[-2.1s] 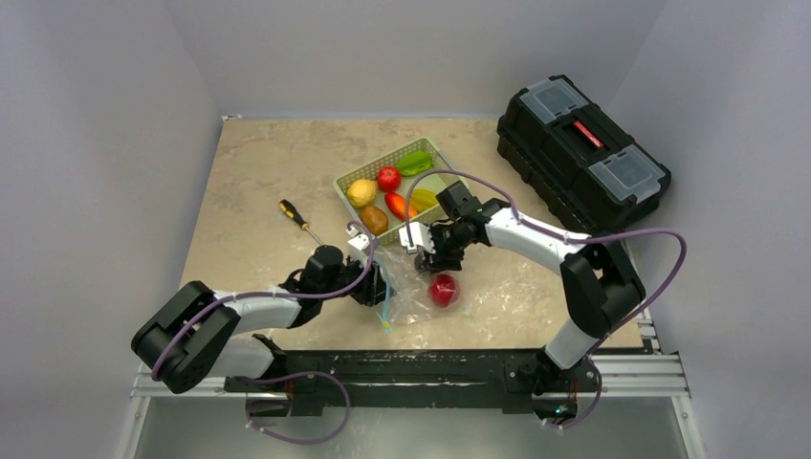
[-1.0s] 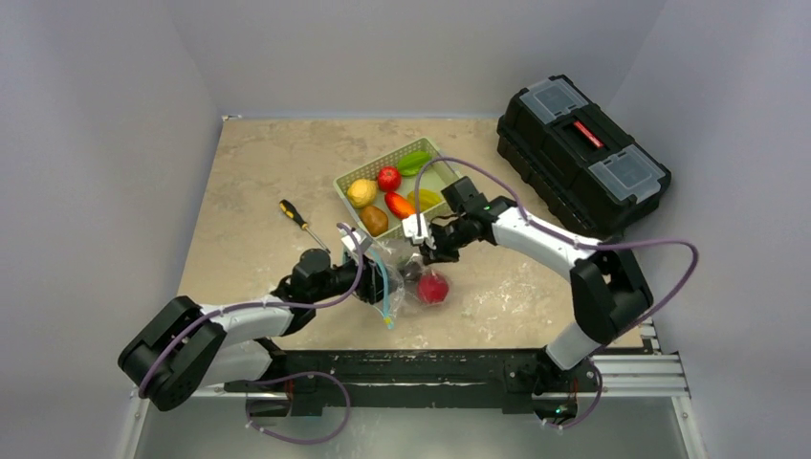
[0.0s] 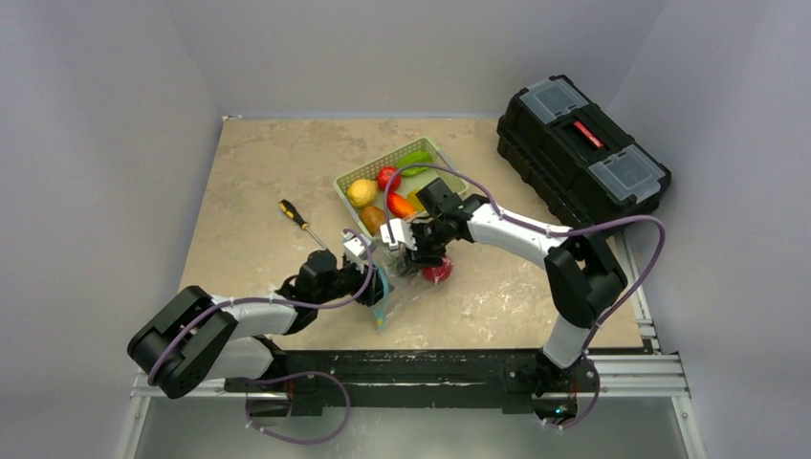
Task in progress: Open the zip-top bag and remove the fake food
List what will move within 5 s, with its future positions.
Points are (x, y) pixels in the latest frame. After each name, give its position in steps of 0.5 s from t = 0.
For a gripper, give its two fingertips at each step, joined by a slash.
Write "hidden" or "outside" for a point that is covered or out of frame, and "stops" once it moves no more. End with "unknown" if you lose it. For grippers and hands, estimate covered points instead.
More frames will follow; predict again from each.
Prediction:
clear zip-top bag with blue seal: (407, 279) (405, 283) (403, 294) (407, 295) (411, 296) (413, 301) (414, 300) (413, 293) stops
dark red round fake fruit: (437, 269) (434, 271) (432, 286) (438, 284) (441, 284) (441, 285) (441, 285) (445, 284) (451, 281) stops
dark purple fake fruit with green top: (402, 264) (398, 269) (396, 282) (401, 293) (403, 299) (402, 304) (400, 304) (394, 296) (381, 300) (372, 300) (366, 294)
robot's left gripper: (382, 275)/(393, 286) (379, 274)/(394, 288) (382, 277)/(395, 293) (393, 284)/(403, 304) (396, 288)/(406, 312) (400, 284)/(413, 309) (402, 281)/(415, 303) (393, 274)/(407, 296) (379, 274)/(396, 294) (370, 274)/(388, 292) (363, 273)/(381, 290)
robot's right gripper: (418, 266)/(414, 248) (413, 276)/(410, 268) (409, 290)/(407, 287) (412, 280)/(411, 276) (415, 285)/(412, 279) (412, 287)/(412, 284) (412, 287)/(412, 285) (418, 279)/(417, 277) (425, 275)/(424, 273) stops

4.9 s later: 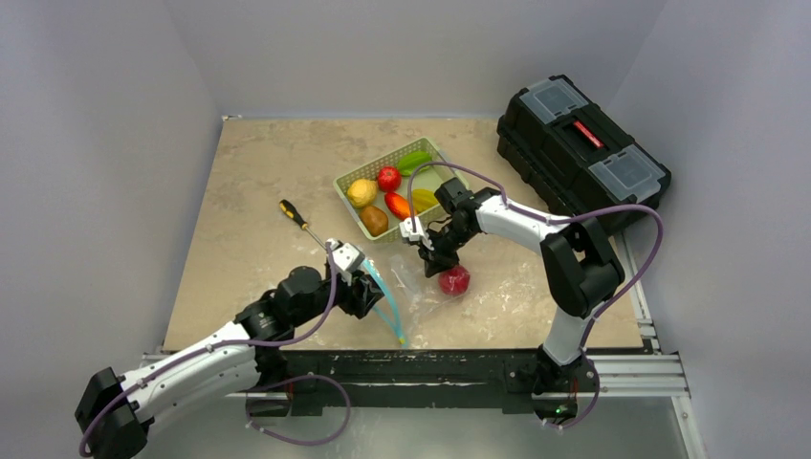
dark purple fake fruit with green top: (367, 295) (364, 292) (356, 279) (363, 240) (371, 199) (373, 197) (375, 196) (379, 197) (385, 200) stops
robot's left gripper: (364, 273)/(383, 290) (360, 274)/(379, 290) (346, 261)/(367, 275) (347, 208)/(370, 215) (362, 196)/(383, 197) (364, 197)/(385, 198) (347, 181)/(380, 183) (322, 201)/(355, 198) (328, 218)/(357, 218) (331, 246)/(357, 248) (334, 260)/(359, 262)

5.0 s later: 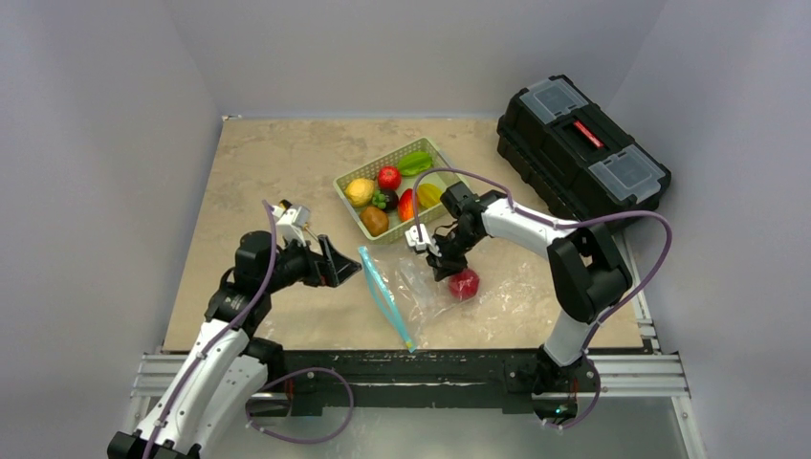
robot's left gripper: (334, 261)/(360, 265) (335, 267)/(359, 271) (335, 271)/(358, 276) (334, 279)/(357, 283) (336, 283)/(358, 287) (342, 296)/(363, 301) (342, 296)/(364, 300) (343, 295)/(364, 300) (343, 295)/(363, 299) (346, 296)/(361, 299) (359, 302)/(367, 303)
robot's right gripper: (436, 279)/(434, 276) (437, 279)/(436, 275) (438, 280)/(436, 276) (438, 281)/(437, 276) (439, 281)/(437, 276) (439, 282)/(437, 276) (443, 283)/(439, 272) (447, 279)/(442, 265) (448, 279)/(443, 264) (449, 278)/(442, 261) (464, 281)/(457, 263)

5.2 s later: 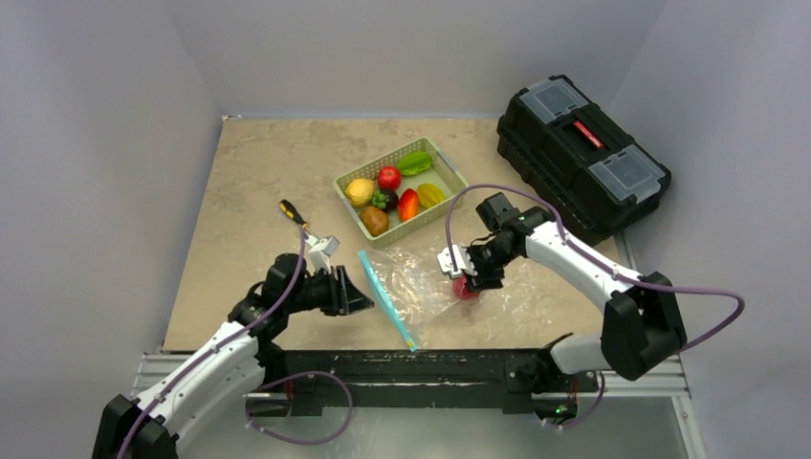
clear zip-top bag with blue seal: (427, 294) (427, 292) (426, 294) (421, 293) (417, 290) (416, 290) (415, 289) (412, 289) stops
dark red round fake fruit: (466, 285) (466, 284) (463, 288) (454, 288) (444, 287) (443, 286) (437, 286) (428, 288) (422, 288) (418, 288) (416, 286)
robot's left gripper: (365, 302)/(373, 302) (371, 305)/(379, 305) (375, 306)/(383, 307) (377, 307)/(386, 308) (373, 304)/(382, 306) (374, 304)/(380, 305) (383, 300)/(387, 301) (389, 299)/(393, 299) stops
robot's right gripper: (473, 290)/(466, 273) (475, 291)/(467, 268) (480, 295)/(473, 274) (470, 287)/(469, 286) (468, 285)/(461, 257) (461, 290)/(453, 266) (455, 287)/(451, 276) (445, 285)/(445, 282) (438, 286)/(437, 281) (435, 283)/(434, 279) (432, 281)/(432, 277)

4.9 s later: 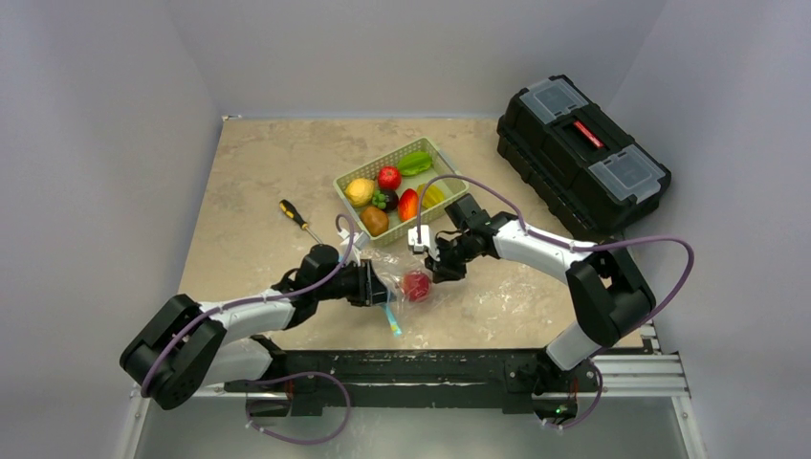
clear zip-top bag with blue seal: (407, 287) (408, 285) (412, 286) (416, 286) (417, 285) (417, 283) (418, 277) (423, 273) (430, 271) stops
dark red round fake fruit: (416, 287) (416, 285) (415, 288) (412, 292) (410, 293) (407, 292) (398, 289) (389, 292) (377, 296) (366, 293) (359, 288)
robot's left gripper: (391, 296)/(395, 296) (391, 292)/(399, 293) (389, 297)/(405, 299) (398, 298)/(416, 298) (403, 297)/(421, 297) (402, 293)/(419, 294) (393, 288)/(410, 292) (382, 287)/(400, 293) (367, 292)/(386, 298) (356, 288)/(376, 296) (351, 284)/(372, 292)
robot's right gripper: (433, 281)/(433, 277) (432, 287)/(430, 275) (430, 287)/(428, 279) (426, 285)/(426, 283) (421, 288)/(421, 287) (424, 283)/(424, 282) (442, 270)/(442, 269) (458, 261)/(458, 260) stops

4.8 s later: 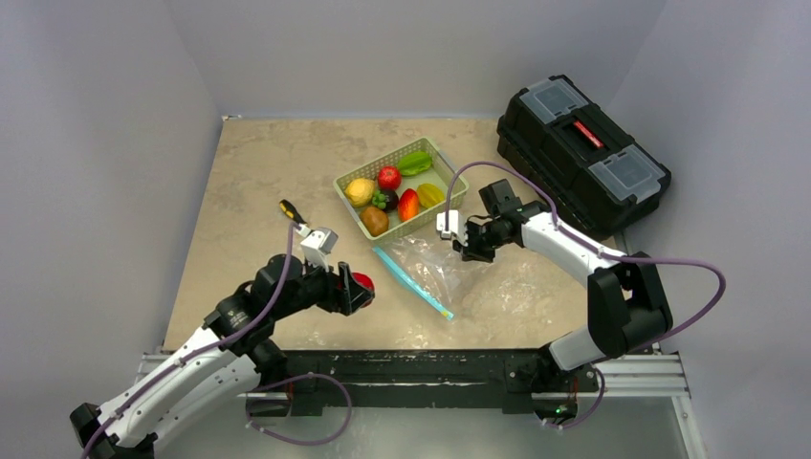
dark red round fake fruit: (360, 289) (358, 285) (356, 276) (354, 258) (359, 241) (363, 226) (364, 220) (367, 214) (373, 203) (383, 199) (394, 207)
robot's left gripper: (352, 284)/(372, 292) (349, 280)/(370, 289) (348, 272)/(370, 281) (346, 252)/(368, 257) (351, 236)/(373, 239) (352, 225)/(373, 225) (353, 218)/(374, 218) (356, 211)/(377, 210) (363, 198)/(384, 195) (373, 199)/(394, 195) (370, 204)/(397, 200)

